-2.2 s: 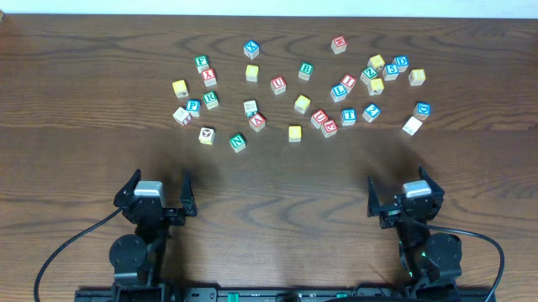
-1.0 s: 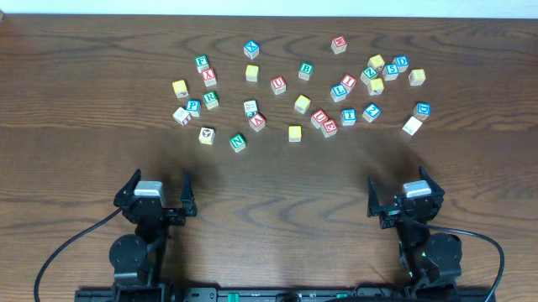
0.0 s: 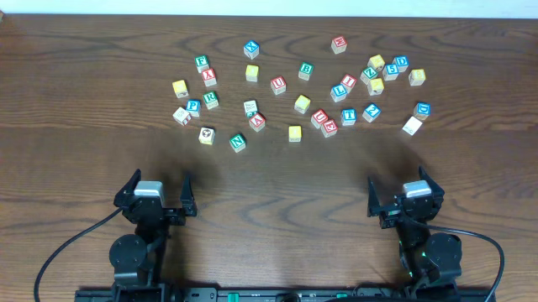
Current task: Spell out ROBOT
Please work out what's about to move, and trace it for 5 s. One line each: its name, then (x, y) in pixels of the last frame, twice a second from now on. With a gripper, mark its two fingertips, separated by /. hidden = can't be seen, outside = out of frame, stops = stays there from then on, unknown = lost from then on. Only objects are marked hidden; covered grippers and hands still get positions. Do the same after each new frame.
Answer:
robot's left gripper: (141, 170)/(186, 172) (141, 170)/(186, 172) (141, 170)/(186, 172) (141, 171)/(186, 173) (131, 148)/(180, 150) (137, 106)/(185, 107) (144, 111)/(189, 110) (168, 102)/(209, 92) (189, 105)/(228, 91) (197, 110)/(233, 98) (202, 104)/(238, 91)

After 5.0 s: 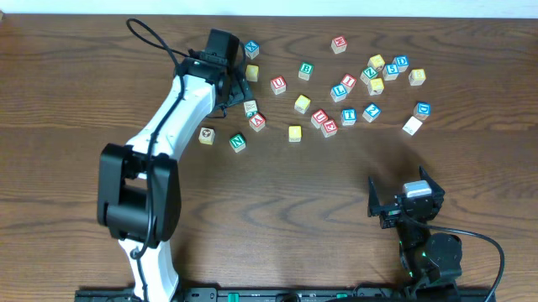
robot's left gripper: (202, 104)/(238, 91) (205, 107)/(240, 95) (199, 107)/(233, 94) (201, 107)/(234, 95) (204, 104)/(230, 94) (202, 101)/(226, 93) (203, 99)/(224, 91) (201, 98)/(221, 90) (202, 106)/(221, 99) (204, 104)/(217, 99) (205, 102)/(213, 99)

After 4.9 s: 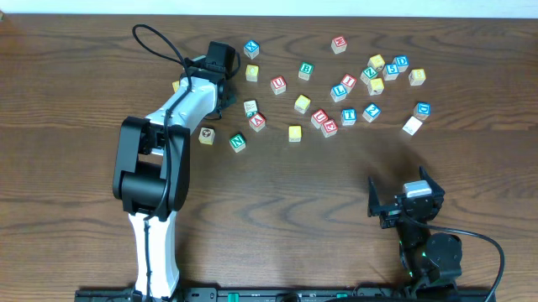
robot's left gripper: (205, 102)/(213, 99) (204, 101)/(212, 98) (189, 76)/(201, 74) (176, 131)/(189, 130) (218, 155)/(229, 155) (231, 174)/(241, 175) (237, 177)/(247, 177) (242, 181)/(251, 181) (244, 175)/(253, 176) stops

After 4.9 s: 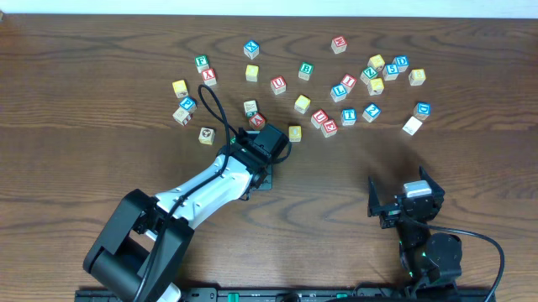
robot's left gripper: (243, 176)/(253, 176) (245, 173)/(254, 173) (240, 172)/(250, 172) (239, 174)/(249, 174) (240, 174)/(249, 174) (241, 173)/(250, 173) (240, 174)/(251, 173) (234, 176)/(253, 176) (235, 173)/(256, 173) (229, 158)/(259, 160) (229, 129)/(270, 132)

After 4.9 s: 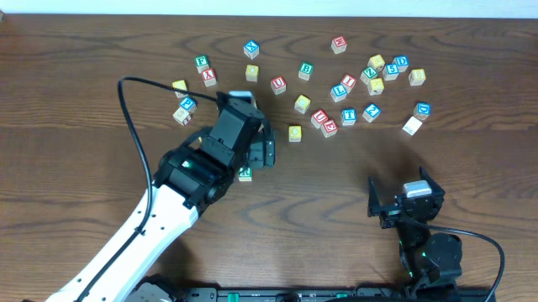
robot's left gripper: (228, 133)/(268, 136) (227, 125)/(268, 128) (240, 81)/(279, 89) (217, 60)/(254, 63) (222, 59)/(259, 68) (231, 62)/(266, 73) (238, 69)/(271, 80) (240, 63)/(273, 73) (244, 66)/(271, 73) (244, 72)/(267, 78) (246, 72)/(262, 76)

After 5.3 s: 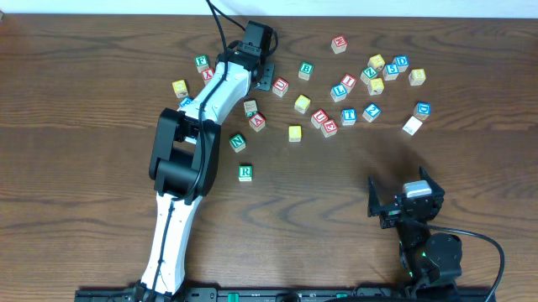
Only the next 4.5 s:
robot's left gripper: (247, 72)/(262, 76) (244, 69)/(265, 75) (245, 67)/(266, 73) (246, 69)/(264, 74) (246, 69)/(264, 74) (248, 70)/(262, 73) (251, 71)/(259, 73) (250, 68)/(259, 70) (236, 37)/(247, 40) (214, 73)/(227, 74)

